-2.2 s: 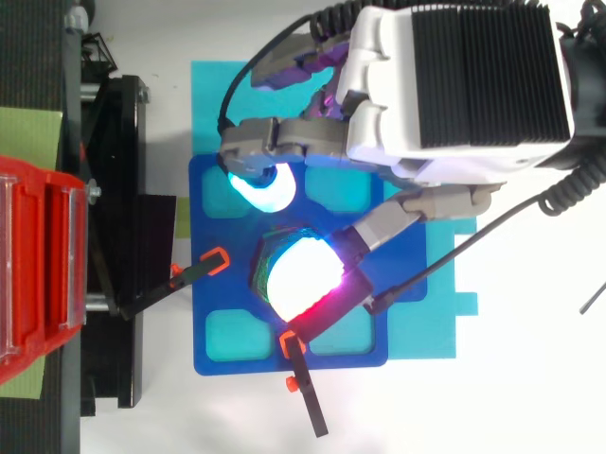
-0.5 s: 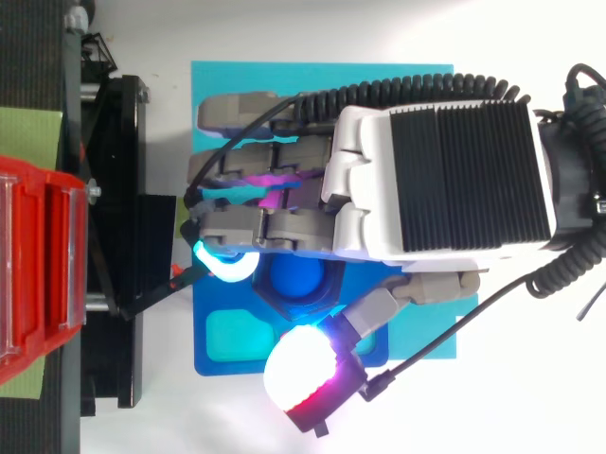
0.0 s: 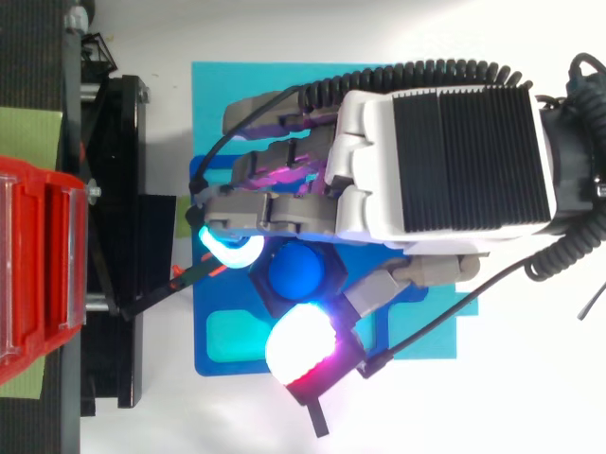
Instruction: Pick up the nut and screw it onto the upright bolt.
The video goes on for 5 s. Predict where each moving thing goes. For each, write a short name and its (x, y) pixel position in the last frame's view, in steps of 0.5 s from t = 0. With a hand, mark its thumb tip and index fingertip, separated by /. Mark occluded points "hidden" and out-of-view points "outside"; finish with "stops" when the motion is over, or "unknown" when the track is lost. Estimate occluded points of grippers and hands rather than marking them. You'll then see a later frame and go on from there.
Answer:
five-fingered robot hand: (286, 345)/(237, 257) (291, 285)/(270, 206) (286, 291)/(231, 189) (283, 372)/(169, 245) (289, 379)/(192, 262) (297, 365)/(231, 265) (298, 346)/(244, 254) (301, 309)/(261, 228) (303, 296)/(247, 213) (297, 327)/(187, 223) (287, 386)/(209, 284)

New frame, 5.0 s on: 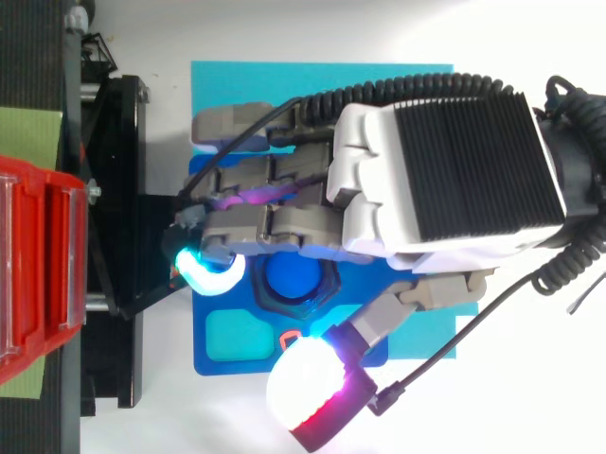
five-fingered robot hand: (287, 386)/(209, 284) (292, 388)/(209, 284) (298, 350)/(231, 258) (305, 303)/(262, 228) (313, 285)/(252, 204) (309, 334)/(179, 233) (302, 376)/(185, 286) (300, 369)/(209, 289) (302, 332)/(230, 257) (303, 292)/(260, 224) (309, 264)/(262, 197)

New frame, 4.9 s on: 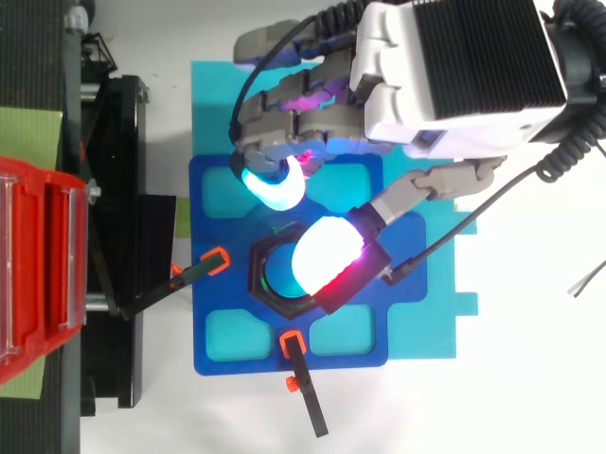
five-fingered robot hand: (310, 260)/(279, 200) (308, 282)/(193, 189) (309, 314)/(218, 228) (309, 320)/(239, 236) (310, 304)/(259, 224) (314, 263)/(277, 199) (316, 272)/(244, 194) (312, 328)/(214, 239) (313, 341)/(233, 254) (316, 306)/(258, 230) (318, 276)/(277, 208)

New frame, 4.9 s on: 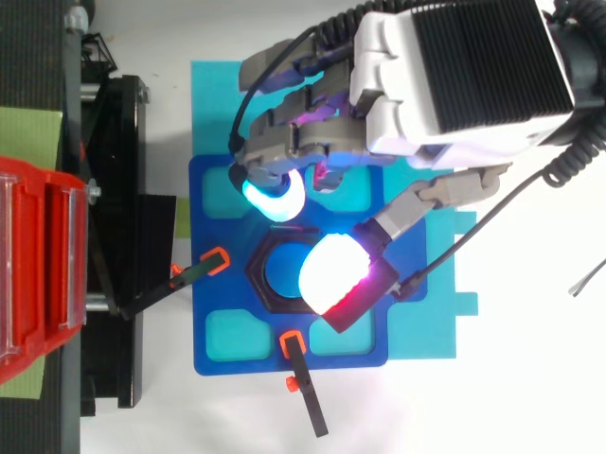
five-fingered robot hand: (317, 277)/(278, 210) (322, 270)/(270, 198) (328, 333)/(170, 224) (324, 338)/(163, 230) (324, 341)/(179, 237) (326, 342)/(202, 244) (326, 345)/(223, 251) (322, 320)/(248, 232) (323, 299)/(253, 214) (324, 278)/(258, 196) (321, 325)/(210, 230)

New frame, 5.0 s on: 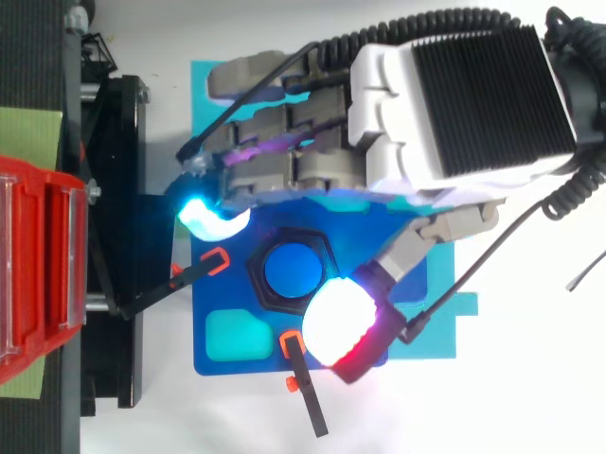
five-fingered robot hand: (321, 325)/(210, 230) (320, 362)/(184, 270) (322, 347)/(202, 258) (324, 338)/(230, 253) (325, 317)/(248, 236) (326, 285)/(262, 211) (327, 284)/(232, 195) (323, 337)/(205, 237) (324, 359)/(217, 263) (327, 338)/(238, 248) (329, 301)/(261, 218)

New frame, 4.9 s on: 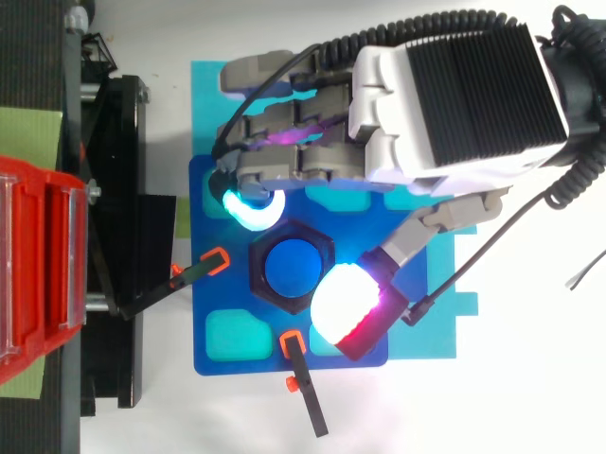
five-fingered robot hand: (329, 307)/(257, 220) (329, 296)/(250, 213) (326, 330)/(202, 232) (324, 364)/(171, 265) (325, 362)/(170, 269) (330, 349)/(193, 258) (331, 333)/(216, 244) (331, 312)/(248, 228) (331, 292)/(279, 213) (331, 293)/(237, 205) (330, 313)/(215, 218)

